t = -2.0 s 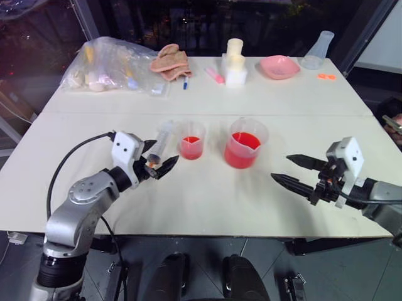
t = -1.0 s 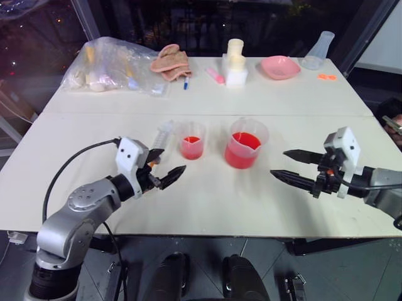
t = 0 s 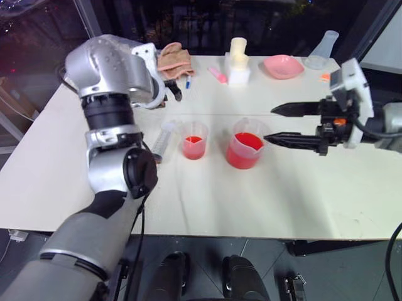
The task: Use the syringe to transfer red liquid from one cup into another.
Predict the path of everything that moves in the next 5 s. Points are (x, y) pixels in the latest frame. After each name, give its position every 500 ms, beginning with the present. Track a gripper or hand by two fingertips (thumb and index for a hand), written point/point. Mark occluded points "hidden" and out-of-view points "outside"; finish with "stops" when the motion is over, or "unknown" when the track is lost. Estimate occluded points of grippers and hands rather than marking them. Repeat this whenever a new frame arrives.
clear syringe with orange tip: (161, 144) (161, 144) (161, 144) (161, 144) (161, 142) (160, 120) (205, 36) (265, 64) (265, 97) (257, 115) (255, 120)
left gripper: (153, 93)/(180, 100) (151, 125)/(178, 129) (147, 130)/(173, 132) (150, 137)/(174, 140) (152, 139)/(170, 140) (153, 117)/(169, 119) (196, 31)/(217, 34) (258, 56)/(280, 65) (258, 89)/(278, 99) (253, 106)/(271, 116) (252, 111)/(270, 122)
right gripper: (270, 112)/(263, 137) (269, 116)/(261, 142) (272, 119)/(263, 144) (273, 119)/(263, 144) (275, 118)/(264, 143) (276, 117)/(265, 142) (278, 114)/(265, 139) (307, 99)/(286, 118) (296, 93)/(277, 100) (279, 88)/(261, 90) (265, 91)/(247, 92)

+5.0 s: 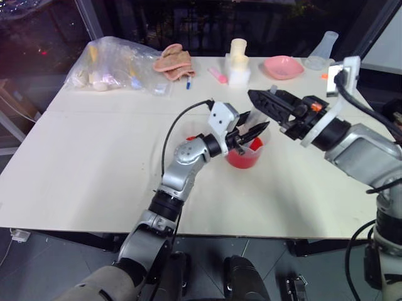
clear syringe with orange tip: (255, 120) (249, 120) (246, 122) (246, 121) (247, 119) (248, 117) (254, 105) (233, 51) (200, 74) (203, 98) (205, 102)
left gripper: (252, 111)/(270, 122) (245, 111)/(263, 121) (242, 114)/(261, 124) (241, 115)/(259, 124) (242, 114)/(260, 124) (243, 114)/(261, 123) (246, 104)/(265, 112) (223, 53)/(247, 58) (191, 77)/(212, 82) (195, 95)/(214, 103) (198, 97)/(217, 105)
right gripper: (265, 91)/(247, 92) (254, 90)/(250, 91) (252, 93)/(248, 93) (252, 87)/(249, 87) (255, 81)/(247, 82) (258, 77)/(246, 77) (284, 67)/(272, 68) (278, 73)/(269, 74) (256, 65)/(249, 66) (231, 65)/(225, 66) (209, 63)/(204, 65)

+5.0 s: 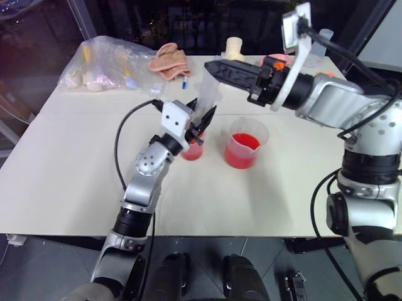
clear syringe with orange tip: (205, 102) (202, 105) (201, 105) (200, 105) (199, 110) (199, 113) (194, 93) (189, 73) (162, 60) (142, 110) (154, 140)
left gripper: (198, 97)/(217, 105) (195, 100)/(214, 108) (194, 100)/(213, 108) (194, 99)/(213, 107) (194, 101)/(213, 108) (193, 102)/(212, 110) (187, 85)/(207, 89) (180, 68)/(202, 68) (151, 58)/(173, 57) (133, 107)/(150, 109) (147, 137)/(164, 139)
right gripper: (209, 63)/(204, 65) (202, 67)/(198, 68) (202, 67)/(197, 68) (200, 71)/(196, 72) (199, 79)/(195, 80) (198, 85)/(193, 87) (215, 89)/(210, 90) (233, 93)/(227, 94) (237, 102)/(231, 103) stops
human hand: outside (393, 117)/(388, 122) (392, 115)/(387, 120) (391, 115)/(386, 120) (388, 113)/(384, 118) (389, 112)/(384, 112) outside outside outside (387, 117)/(392, 114) (388, 115)/(393, 112)

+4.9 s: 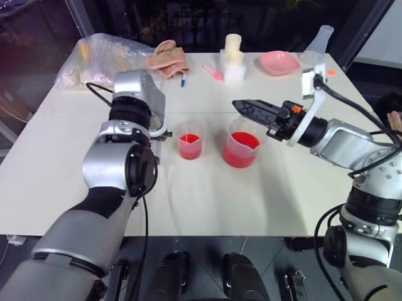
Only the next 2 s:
clear syringe with orange tip: (155, 138) (151, 150) stops
left gripper: (147, 135)/(162, 137) (145, 145)/(171, 147) (127, 91)/(156, 93) (130, 105)/(159, 107) (143, 133)/(168, 150)
right gripper: (238, 101)/(232, 102) (239, 100)/(232, 102) (237, 103)/(231, 105) (254, 138)/(246, 150) (267, 167)/(261, 189)

